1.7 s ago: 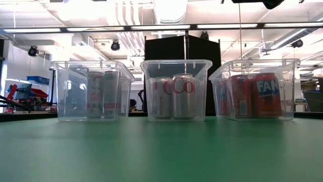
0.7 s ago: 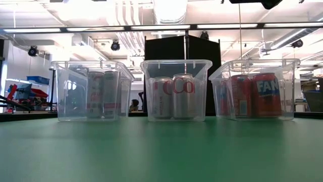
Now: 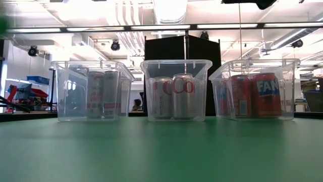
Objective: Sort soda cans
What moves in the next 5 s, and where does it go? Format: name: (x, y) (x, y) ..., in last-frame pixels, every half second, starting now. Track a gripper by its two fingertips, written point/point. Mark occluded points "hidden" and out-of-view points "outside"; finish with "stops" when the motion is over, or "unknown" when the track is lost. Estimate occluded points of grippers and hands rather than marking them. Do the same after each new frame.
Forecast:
slim silver can with red band: (1, 13) (87, 13) (102, 22) (86, 47) (84, 71) (87, 81) (90, 86) (91, 90) stops
left gripper: outside outside (84, 8)/(81, 14) (82, 29)/(81, 34) (83, 54)/(85, 57) (87, 65)/(90, 66) (91, 70)/(94, 72) (92, 74)/(95, 75) (90, 75)/(95, 76) (93, 66)/(100, 64) (102, 52)/(107, 48)
right gripper: (222, 2)/(224, 3) (225, 4)/(227, 6) (233, 17)/(235, 20) (233, 27)/(236, 31) (230, 28)/(233, 32) (230, 28)/(233, 31) (230, 28)/(233, 32) (230, 29)/(233, 32) (231, 29)/(234, 33) (232, 29)/(234, 33) (234, 23)/(237, 26)

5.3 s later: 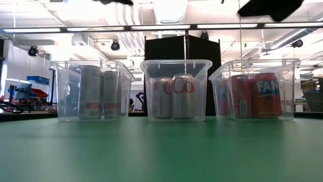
Celsius peach can with palm trees: hidden hidden hidden hidden hidden hidden (237, 54) (207, 59) (182, 64) (175, 68) (169, 72)
left gripper: outside outside outside outside outside outside (108, 0)/(114, 0) (112, 0)/(117, 1) (115, 0)/(119, 1) stops
right gripper: (238, 13)/(240, 16) outside outside outside outside outside (248, 13)/(227, 18) (216, 26)/(200, 29) (191, 35)/(179, 38) (184, 36)/(174, 39) (178, 33)/(168, 36)

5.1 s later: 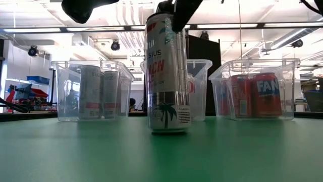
Celsius peach can with palm trees: (168, 73) (169, 73) (169, 73) (169, 73) (169, 73) (169, 73) (167, 72) (145, 32) (124, 18) (114, 40) (105, 61)
left gripper: (115, 0)/(119, 1) (122, 0)/(124, 1) (129, 0)/(130, 0) outside (174, 1)/(160, 21) (182, 11)/(166, 29) (187, 21)/(170, 33) outside outside outside (117, 37)/(102, 40)
right gripper: (176, 32)/(167, 35) (189, 22)/(169, 25) (200, 7)/(177, 12) outside outside outside outside outside outside outside outside

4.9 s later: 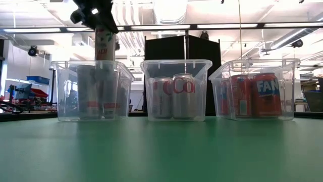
Celsius peach can with palm trees: (105, 58) (106, 72) (106, 85) (106, 91) (107, 92) stops
left gripper: (117, 33)/(102, 36) (119, 50)/(103, 52) (117, 64)/(100, 65) (118, 72)/(97, 71) (124, 73)/(98, 72) (128, 54)/(110, 57) (110, 27)/(99, 37) (85, 44)/(75, 48) (72, 54)/(58, 54) (66, 64)/(49, 62) (62, 67)/(45, 64)

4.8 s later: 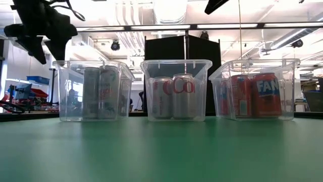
left gripper: (63, 67)/(45, 64) (61, 67)/(44, 64) (60, 66)/(43, 63) (77, 41)/(67, 39) (93, 15)/(91, 15) (93, 0)/(95, 0) (69, 0)/(66, 0) (63, 0)/(60, 1) (69, 7)/(67, 9) (74, 18)/(72, 20) (80, 38)/(78, 40)
right gripper: (205, 12)/(208, 15) (205, 11)/(208, 13) (204, 10)/(207, 12) outside outside outside (253, 1)/(254, 3) (256, 4)/(258, 7) (256, 13)/(258, 15) (252, 32)/(254, 34) (252, 46)/(254, 49)

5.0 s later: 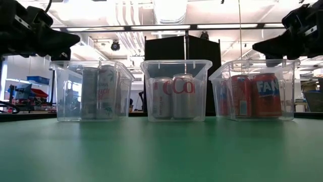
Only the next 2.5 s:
left gripper: (80, 38)/(78, 40) (81, 42)/(79, 44) (81, 46)/(79, 48) stops

